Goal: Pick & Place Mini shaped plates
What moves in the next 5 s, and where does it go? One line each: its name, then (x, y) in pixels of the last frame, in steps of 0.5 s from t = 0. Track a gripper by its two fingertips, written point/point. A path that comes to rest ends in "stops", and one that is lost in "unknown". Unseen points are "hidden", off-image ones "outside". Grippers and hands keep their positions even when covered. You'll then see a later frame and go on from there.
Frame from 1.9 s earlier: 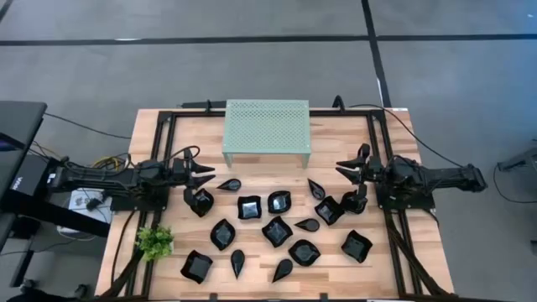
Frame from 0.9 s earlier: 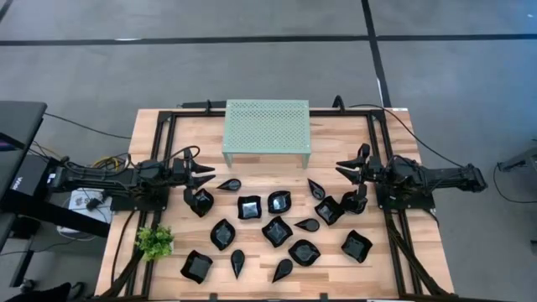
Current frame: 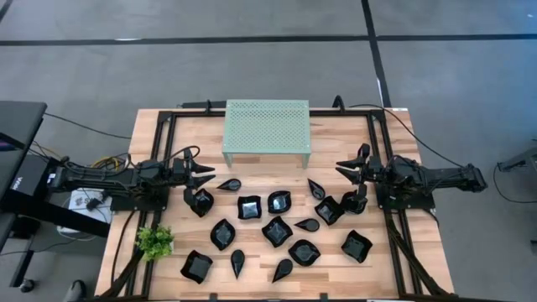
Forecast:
robot's left gripper: (215, 170)/(215, 176) (215, 170)/(215, 176) (215, 170)/(215, 176) (215, 170)/(215, 176) (215, 170)/(215, 176) (215, 170)/(215, 176) (215, 170)/(215, 176) (214, 169)/(215, 174) (219, 164)/(220, 170) (207, 176)/(209, 180) (194, 187)/(198, 192)
robot's right gripper: (335, 167)/(336, 163) (335, 167)/(336, 163) (335, 167)/(336, 163) (335, 167)/(336, 163) (335, 167)/(336, 163) (335, 167)/(336, 163) (335, 167)/(336, 163) (336, 166)/(336, 162) (345, 161)/(345, 156) (310, 166)/(310, 161) (295, 169)/(295, 164)

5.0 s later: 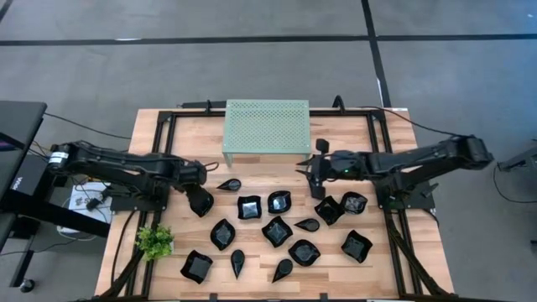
black leaf-shaped mini plate: (201, 202) (201, 201) (199, 198) (205, 190) (224, 157) (239, 129) (242, 126) stops
black leaf-shaped mini plate: (222, 234) (222, 234) (222, 234) (222, 234) (222, 234) (222, 234) (222, 234) (222, 234) (222, 234) (226, 227) (236, 208)
robot's left gripper: (194, 187)/(198, 192) (194, 190)/(198, 196) (198, 192)/(198, 193) (207, 179)/(207, 179) (243, 140)/(243, 140) (236, 119)/(237, 119) (237, 112)/(239, 116) (256, 140)/(257, 145) (249, 206)/(249, 213) (217, 220)/(220, 226) (218, 225)/(218, 226)
robot's right gripper: (295, 169)/(295, 164) (285, 170)/(286, 165) (285, 174)/(285, 163) (290, 166)/(292, 152) (298, 164)/(301, 151) stops

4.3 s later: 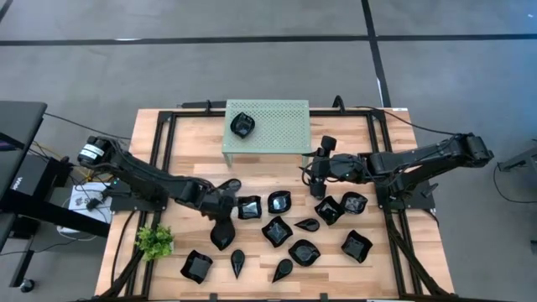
black leaf-shaped mini plate: (222, 234) (232, 215) (242, 197) (249, 174) (246, 136) (244, 125) (244, 132) stops
robot's left gripper: (228, 218)/(230, 225) (215, 220)/(218, 226) (235, 227)/(235, 227) (252, 149)/(252, 150) (241, 107)/(241, 107) (237, 115)/(237, 115) (237, 113)/(240, 117) (254, 147)/(254, 153) (234, 198)/(234, 203) (218, 219)/(218, 224) (227, 201)/(228, 206)
robot's right gripper: (299, 166)/(301, 155) (299, 166)/(301, 155) (299, 166)/(301, 155) (299, 166)/(302, 155) (299, 166)/(302, 155) (299, 166)/(302, 155) (299, 166)/(302, 155) (299, 166)/(302, 155) (299, 166)/(302, 155) (298, 169)/(300, 158) (289, 204)/(287, 195)

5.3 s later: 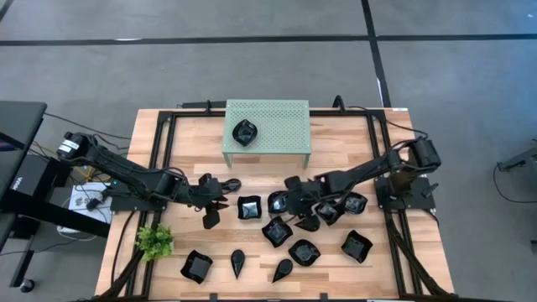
black leaf-shaped mini plate: (279, 202) (278, 203) (276, 203) (276, 203) (276, 203) (274, 201) (265, 179) (255, 155) (246, 129) stops
robot's right gripper: (289, 214)/(285, 206) (284, 211)/(283, 210) (276, 197)/(276, 197) (286, 209)/(284, 207) (288, 211)/(282, 203) (285, 208)/(285, 207) (285, 196)/(285, 196) (261, 152)/(261, 152) (251, 131)/(251, 131) (254, 132)/(253, 129) (257, 143)/(254, 135)

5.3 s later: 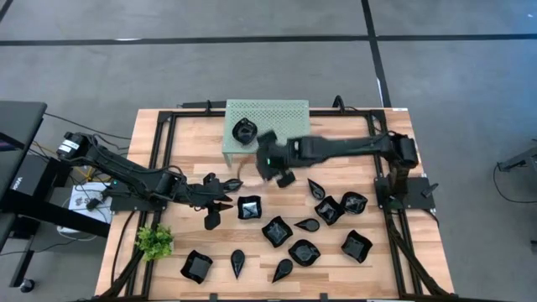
black leaf-shaped mini plate: (304, 253) (304, 253) (304, 253) hidden hidden hidden hidden hidden hidden hidden (293, 242)
robot's left gripper: (232, 201)/(233, 207) (233, 201)/(233, 207) (241, 192)/(241, 198) (242, 180)/(243, 185) (242, 180)/(243, 185) (242, 180)/(243, 185) (242, 180)/(243, 186) (242, 194)/(241, 200) (240, 201)/(240, 207) stops
robot's right gripper: (266, 167)/(262, 159) (301, 230)/(298, 222) (295, 251)/(293, 242) (293, 262)/(295, 254) (292, 262)/(295, 254) (294, 262)/(296, 254) (296, 259)/(296, 258) (290, 250)/(290, 249) (295, 264)/(294, 254) (292, 267)/(292, 256) (296, 259)/(296, 257)

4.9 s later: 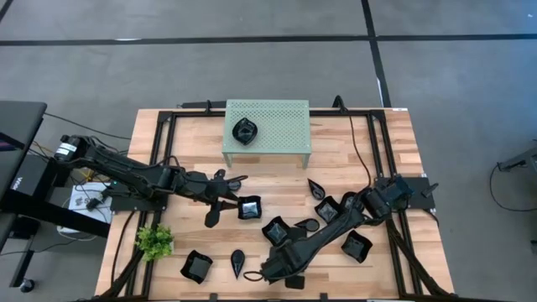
black leaf-shaped mini plate: (294, 243) (292, 238) (272, 189) (254, 118) (248, 127) (247, 128) stops
robot's left gripper: (241, 201)/(240, 207) (241, 201)/(240, 207) (228, 199)/(226, 205) stops
robot's right gripper: (296, 261)/(297, 256) (298, 255)/(298, 255) (280, 210)/(280, 210) (256, 133)/(256, 133) (251, 134)/(250, 132) (249, 134)/(246, 128) (249, 135)/(247, 129) (245, 146)/(243, 140) (244, 151)/(242, 145) (240, 143)/(237, 137) (241, 129)/(238, 123)

